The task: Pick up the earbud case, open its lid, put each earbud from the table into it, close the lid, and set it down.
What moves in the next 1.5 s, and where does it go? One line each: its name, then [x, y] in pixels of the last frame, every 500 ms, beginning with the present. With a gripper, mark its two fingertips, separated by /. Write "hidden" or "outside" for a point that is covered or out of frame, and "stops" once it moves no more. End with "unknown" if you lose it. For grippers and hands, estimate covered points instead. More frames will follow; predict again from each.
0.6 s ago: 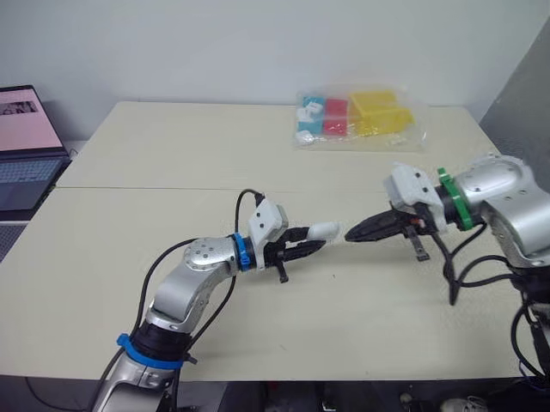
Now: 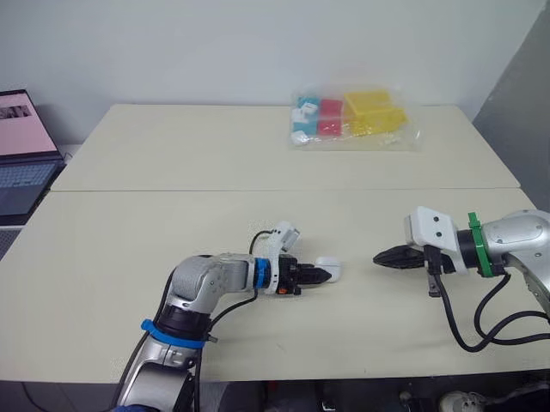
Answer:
white earbud case: [327, 269] [324, 269] [316, 267] [321, 269]
left gripper: [327, 271]/[332, 276] [321, 271]/[329, 278] [285, 262]/[305, 281] [238, 243]/[254, 276]
right gripper: [373, 258]/[374, 261] [370, 255]/[371, 259] [370, 255]/[371, 262] [371, 244]/[375, 269]

